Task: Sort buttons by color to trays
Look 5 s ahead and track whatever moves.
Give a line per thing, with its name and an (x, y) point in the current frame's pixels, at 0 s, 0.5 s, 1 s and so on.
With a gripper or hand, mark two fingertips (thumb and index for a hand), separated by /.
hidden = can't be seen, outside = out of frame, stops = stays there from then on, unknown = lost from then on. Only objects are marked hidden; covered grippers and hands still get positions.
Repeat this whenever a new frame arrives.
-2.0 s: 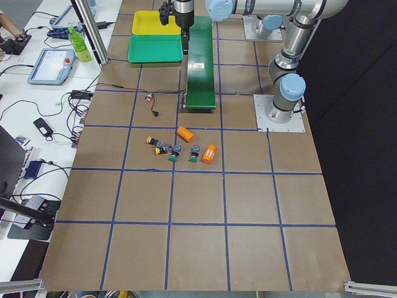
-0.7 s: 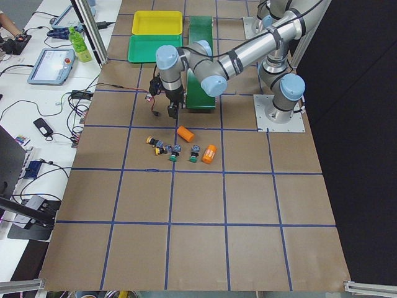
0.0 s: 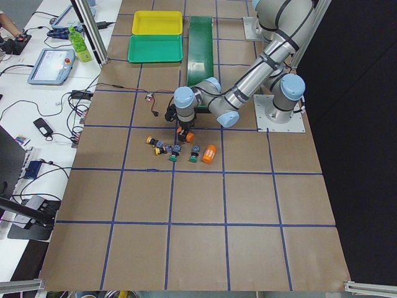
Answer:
plain orange cylinder: (185, 133) (185, 133) (189, 112) (193, 88) (198, 86) hidden hidden hidden (200, 75) (200, 74) (200, 72)
person's hand: (22, 34)/(22, 38) (22, 34)/(22, 38) (17, 29)/(18, 32) (11, 23)/(14, 25) stops
robot's left gripper: (185, 140)/(192, 126) (182, 138)/(189, 131) (179, 117)/(187, 113) (187, 89)/(196, 87) (194, 87)/(203, 86) (190, 87)/(204, 83) (196, 127)/(207, 115) (205, 152)/(216, 138) (202, 154)/(217, 146) (202, 152)/(217, 144) (206, 156)/(221, 148)

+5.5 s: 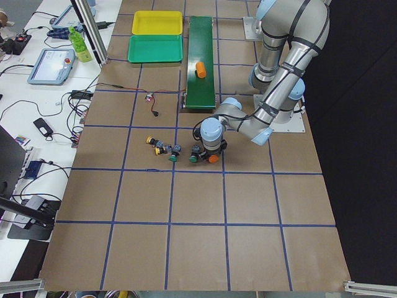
plain orange cylinder: (200, 70) (200, 67) hidden hidden hidden hidden (200, 57) (200, 55) (200, 53) (200, 52) (200, 50)
orange cylinder with white print: (212, 154) (212, 150) (207, 125) (201, 98) (199, 88) (199, 89) hidden hidden (200, 80) (200, 78) (200, 76)
green push button: (194, 153) (194, 153) (194, 153) (194, 153) (194, 153) (194, 153) (194, 153) (194, 153) (194, 154) (195, 154) (194, 143)
person's hand: (11, 22)/(14, 24) (19, 31)/(17, 36) (18, 28)/(17, 33) (15, 24)/(17, 27) (12, 22)/(16, 24) (12, 24)/(15, 26) (20, 32)/(20, 36) stops
robot's left gripper: (206, 159)/(220, 151) (206, 154)/(215, 149) (192, 117)/(201, 115) (193, 92)/(202, 91) (194, 92)/(207, 90) (185, 98)/(201, 95) (183, 125)/(200, 119) (184, 149)/(202, 145) (189, 157)/(206, 153) (190, 156)/(206, 152) (193, 151)/(200, 149)

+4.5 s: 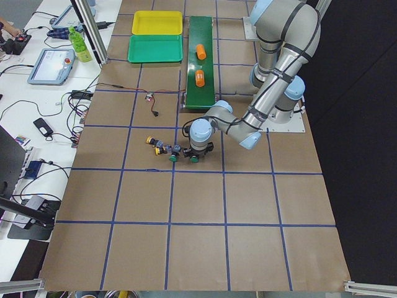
plain orange cylinder: (200, 52) (200, 50) (200, 48) (200, 46) (200, 45) (200, 43) (200, 42) (200, 40) (200, 38) (200, 37) (200, 35)
orange cylinder with white print: (200, 78) (200, 76) (200, 74) (200, 71) (200, 70) (200, 69) hidden (200, 65) (200, 63) (200, 61) (200, 59)
green push button: (195, 154) (194, 142) (194, 123) (193, 93) (196, 91) (199, 89) (200, 86) (200, 84) (200, 82) (200, 80) (200, 78)
green push button: (175, 153) (175, 153) (175, 153) (175, 153) (175, 153) (175, 153) (175, 153) (175, 153) (175, 153) (176, 152) (180, 146)
person's hand: (20, 32)/(19, 36) (20, 32)/(19, 36) (20, 32)/(19, 36) (20, 32)/(19, 36) (20, 32)/(19, 36) (20, 32)/(19, 36) (20, 32)/(19, 36) (20, 32)/(19, 36) (15, 34)/(14, 39) (4, 40)/(4, 43) (4, 40)/(4, 43)
robot's left gripper: (190, 156)/(205, 152) (193, 150)/(200, 149) (189, 122)/(197, 120) (191, 92)/(198, 90) (195, 89)/(206, 83) (186, 104)/(198, 93) (180, 140)/(193, 128) (172, 154)/(188, 147) (169, 155)/(186, 151) (171, 155)/(186, 152) (175, 153)/(183, 151)

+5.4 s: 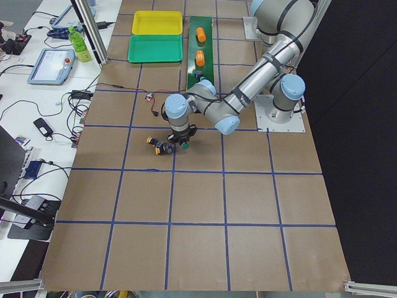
plain orange cylinder: (200, 34) (200, 33) (200, 31) (200, 30) (200, 28) (200, 27) (200, 25) (200, 24) (200, 22) stops
orange cylinder with white print: (200, 58) (200, 57) (200, 55) (200, 53) (200, 52) (200, 50) (200, 48) (200, 46) (200, 45) hidden hidden
green push button: (200, 76) (200, 75) (200, 73) (200, 71) (200, 69) (200, 67) (200, 65) (200, 63) (200, 62) (200, 60) (200, 58)
green push button: (183, 142) (188, 113) (194, 92) (198, 88) (199, 86) (199, 83) (200, 81) (200, 79) (200, 77) (200, 76) (200, 74)
yellow push button: (154, 142) (154, 142) (154, 142) (154, 142) (154, 142) (154, 142) (154, 142) (154, 142) (156, 140) (170, 120) (185, 99)
person's hand: (4, 40)/(4, 43) (4, 40)/(4, 43) (4, 40)/(4, 43) (4, 40)/(4, 43) (7, 38)/(7, 42) (13, 36)/(12, 41) (18, 34)/(16, 39) (19, 33)/(16, 39) (18, 33)/(14, 39) (16, 33)/(12, 39) (14, 33)/(11, 39)
robot's left gripper: (180, 143)/(188, 140) (185, 115)/(190, 109) (195, 91)/(197, 85) (200, 88)/(201, 83) (185, 94)/(188, 81) (166, 126)/(171, 111) (152, 143)/(160, 130) (152, 147)/(161, 134) (155, 144)/(159, 138) (165, 113)/(168, 107) (190, 93)/(191, 87)

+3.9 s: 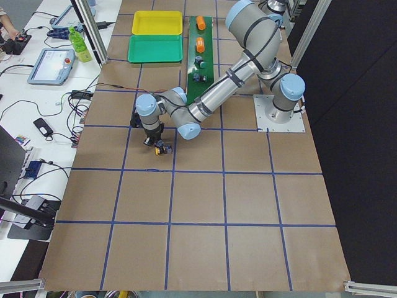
plain orange cylinder: (200, 22) (200, 21) (200, 19) (200, 18) (200, 16) (200, 15) (200, 14) (200, 12) (196, 12) stops
orange cylinder with white print: (200, 45) hidden hidden hidden hidden hidden hidden (200, 33) (200, 31) stops
green push button: (200, 62) (200, 60) (200, 59) (200, 57) hidden hidden hidden (200, 49) (200, 47) hidden hidden
green push button: (200, 78) (200, 76) (200, 74) (200, 72) (200, 70) (200, 68) (200, 66) (200, 64) (200, 62) hidden hidden
yellow push button: (154, 142) (169, 122) (183, 101) (196, 84) (197, 83) (197, 81) (197, 79) (197, 77) (197, 75) hidden hidden
yellow push button: (163, 150) (163, 150) (163, 150) (163, 150) (163, 150) (163, 150) (163, 150) (163, 146) (162, 131) (168, 117) (180, 102)
robot's left gripper: (155, 145)/(160, 138) (163, 117)/(166, 111) (189, 93)/(190, 88) (198, 88)/(198, 82) (190, 94)/(189, 81) (169, 127)/(168, 112) (163, 150)/(161, 135) (170, 155)/(168, 141) (168, 146)/(167, 140) (177, 100)/(177, 95) (197, 82)/(197, 78)
robot's right gripper: (202, 0)/outside (201, 0)/outside (201, 0)/outside (200, 0)/outside (198, 1)/outside (198, 1)/outside (197, 1)/outside (197, 6)/(208, 2) (198, 9)/(210, 6) (200, 15)/(213, 11) (198, 23)/(211, 19)

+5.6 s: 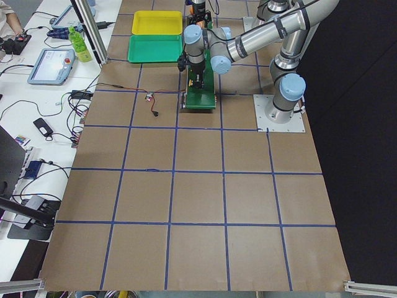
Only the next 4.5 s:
orange cylinder with white print: (200, 27) (200, 26) hidden hidden hidden (200, 19) (200, 17) (200, 16) stops
green push button: hidden (200, 40) (199, 38) (196, 36) (185, 39) (173, 41) (169, 42) stops
green push button: hidden (200, 54) (200, 52) (200, 51) (200, 49) (200, 47) (200, 45) (200, 44) (200, 42) (200, 40)
yellow push button: hidden (197, 66) (197, 65) (197, 63) (197, 61) (197, 59) (197, 56) (197, 55) (197, 53) (197, 52)
yellow push button: (196, 84) (196, 82) (196, 79) (196, 77) (196, 75) (196, 73) (196, 71) (196, 68) (196, 66) (196, 65)
robot's left gripper: (201, 87)/(202, 81) (193, 71)/(194, 59) (188, 53)/(189, 39) (189, 48)/(188, 35) (190, 51)/(191, 39) (187, 52)/(189, 40) (190, 53)/(191, 40) (187, 59)/(188, 47) (188, 53)/(189, 41) (179, 51)/(180, 39)
robot's right gripper: (194, 34)/(206, 31) (194, 39)/(206, 34) (195, 40)/(204, 36) (193, 36)/(198, 34) (174, 30)/(179, 28) (166, 34)/(171, 32) (164, 29)/(174, 23) (180, 20)/(186, 13) (195, 28)/(198, 20) (199, 39)/(200, 31)

